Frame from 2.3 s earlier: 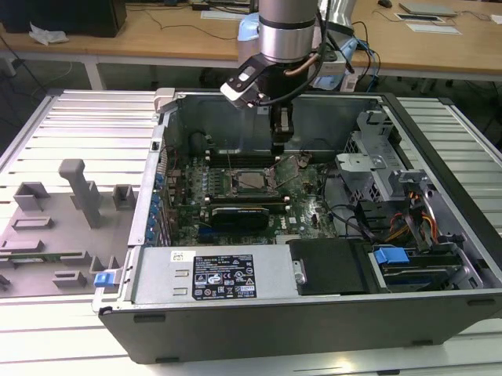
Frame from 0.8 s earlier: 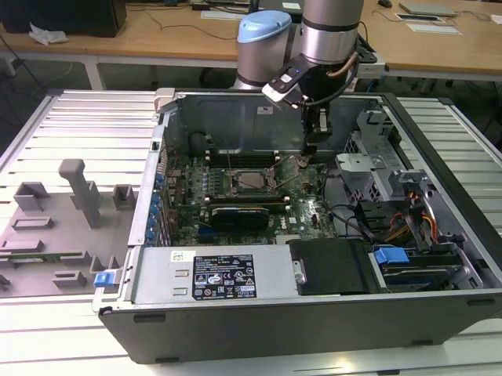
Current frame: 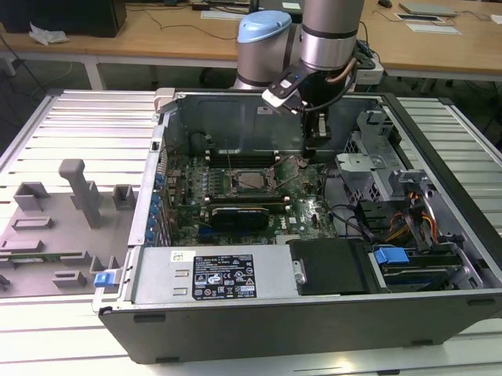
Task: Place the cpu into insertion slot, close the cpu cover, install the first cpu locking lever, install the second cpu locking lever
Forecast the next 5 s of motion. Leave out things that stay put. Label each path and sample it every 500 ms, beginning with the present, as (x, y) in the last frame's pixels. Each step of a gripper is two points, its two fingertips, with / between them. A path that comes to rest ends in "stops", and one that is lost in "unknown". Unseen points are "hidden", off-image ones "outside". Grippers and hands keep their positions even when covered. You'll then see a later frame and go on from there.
metal CPU socket cover: (284, 172) (284, 172) (284, 172) (284, 172) (284, 172) (282, 171) (280, 170) (278, 169) (275, 168) (273, 168) (269, 168)
gripper: (307, 157)/(307, 157) (307, 158)/(307, 158) (306, 163)/(306, 163) (305, 167)/(305, 167) (305, 168)/(305, 168) (301, 169)/(301, 168) (293, 169)/(293, 168) (292, 169)/(292, 168) (289, 169)/(289, 168) (285, 169)/(285, 168) (279, 169)/(279, 168)

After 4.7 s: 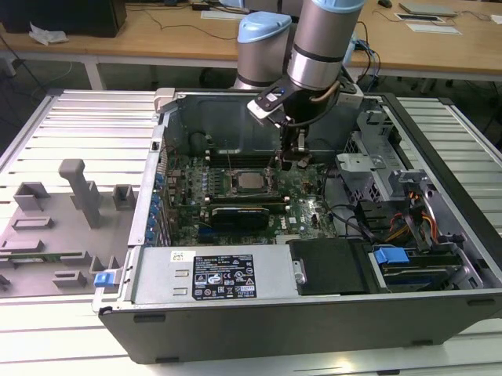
metal CPU socket cover: (271, 168) (267, 168) (260, 173) (253, 180) stops
gripper: (283, 169)/(283, 168) (276, 169)/(276, 168) (273, 169)/(273, 168) (270, 169)/(270, 169) (265, 170)/(265, 169) (261, 173)/(261, 173) (254, 174)/(254, 174) stops

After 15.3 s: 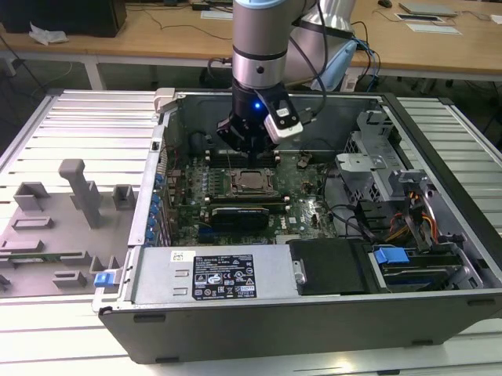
gripper: (252, 166)/(252, 166) (252, 164)/(252, 164) (251, 164)/(250, 164) (247, 164)/(247, 164) (243, 164)/(242, 164) (237, 164)/(237, 164) (230, 164)/(230, 164) (224, 164)/(224, 164) (219, 159)/(219, 159) (219, 155)/(219, 155) (219, 150)/(218, 150)

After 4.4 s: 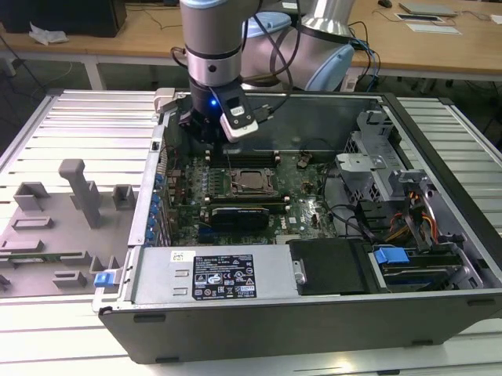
thin metal CPU locking lever: (228, 155) (228, 155) (229, 155) (231, 155) (244, 161) stops
gripper: (219, 156)/(219, 156) (219, 151)/(219, 151) (219, 150)/(219, 150) (225, 150)/(225, 150) (239, 150)/(239, 150) (250, 150)/(250, 150) (254, 150)/(253, 150) (254, 150)/(254, 150) stops

